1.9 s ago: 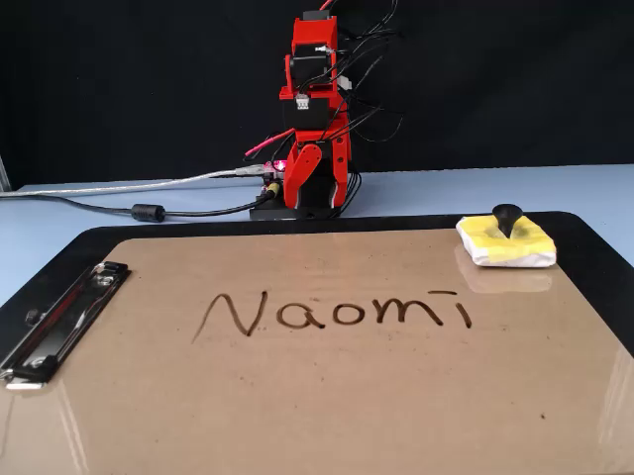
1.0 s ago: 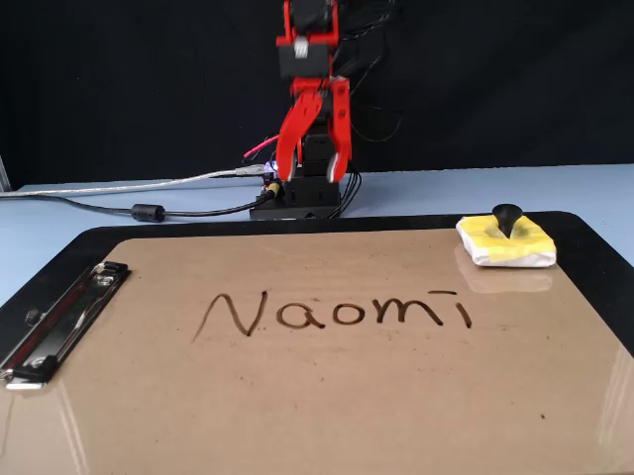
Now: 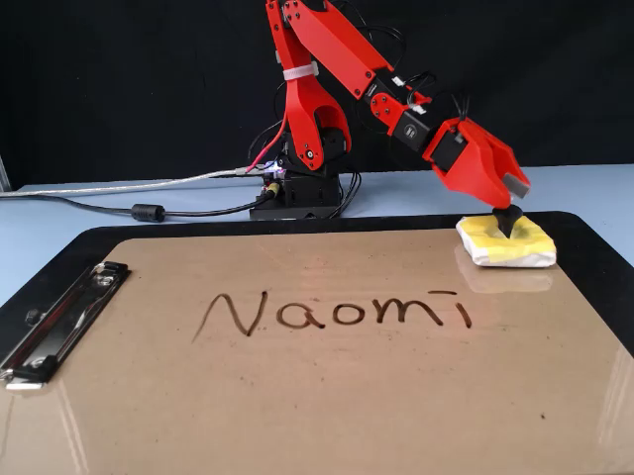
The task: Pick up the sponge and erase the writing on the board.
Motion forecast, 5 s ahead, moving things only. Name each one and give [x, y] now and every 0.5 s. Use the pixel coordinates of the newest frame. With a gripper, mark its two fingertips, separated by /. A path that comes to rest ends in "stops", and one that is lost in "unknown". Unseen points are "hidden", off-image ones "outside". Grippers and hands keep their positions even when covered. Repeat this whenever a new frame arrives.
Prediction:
yellow sponge with black knob: [506, 239] [505, 239] [505, 239] [444, 243] [343, 250] [243, 256] [222, 282] [215, 303] [220, 299] [256, 277] [271, 293]
red robot gripper: [506, 206]/[525, 193] [508, 219]/[524, 207] [510, 233]/[523, 222] [444, 241]/[460, 235] [333, 246]/[354, 246] [221, 250]/[248, 258] [195, 276]/[224, 283] [182, 300]/[206, 305] [186, 298]/[204, 301] [230, 275]/[248, 278] [247, 295]/[267, 296]

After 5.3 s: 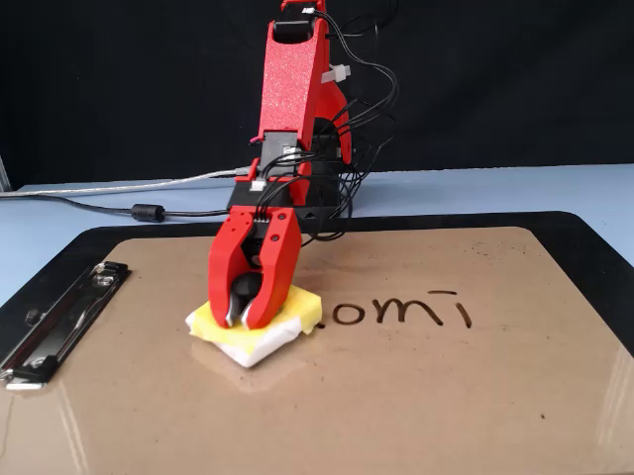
yellow sponge with black knob: [254, 322] [266, 270] [297, 292] [316, 309] [347, 286] [330, 264] [326, 277] [343, 290] [365, 266] [387, 255] [409, 265]
red robot gripper: [227, 325]/[248, 327] [242, 269]/[260, 271] [279, 291]/[300, 292] [303, 314]/[324, 313] [342, 289]/[363, 286] [322, 269]/[340, 268] [314, 282]/[333, 280] [334, 298]/[353, 296] [364, 275]/[381, 272] [391, 264]/[408, 260] [416, 272]/[433, 267]

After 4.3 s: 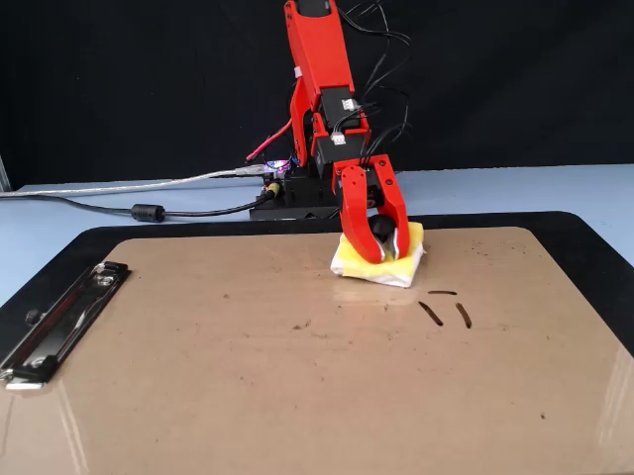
yellow sponge with black knob: [377, 251] [400, 261] [423, 270] [467, 287] [368, 284] [295, 306] [328, 309] [484, 202] [488, 215] [491, 227] [493, 237]
red robot gripper: [381, 261]/[398, 257] [406, 269]/[423, 264] [431, 277]/[449, 270] [479, 294]/[497, 287] [364, 290]/[382, 287] [276, 311]/[296, 310] [318, 316]/[338, 316] [505, 205]/[520, 194] [442, 204]/[468, 194] [379, 203]/[417, 195] [329, 203]/[375, 195]

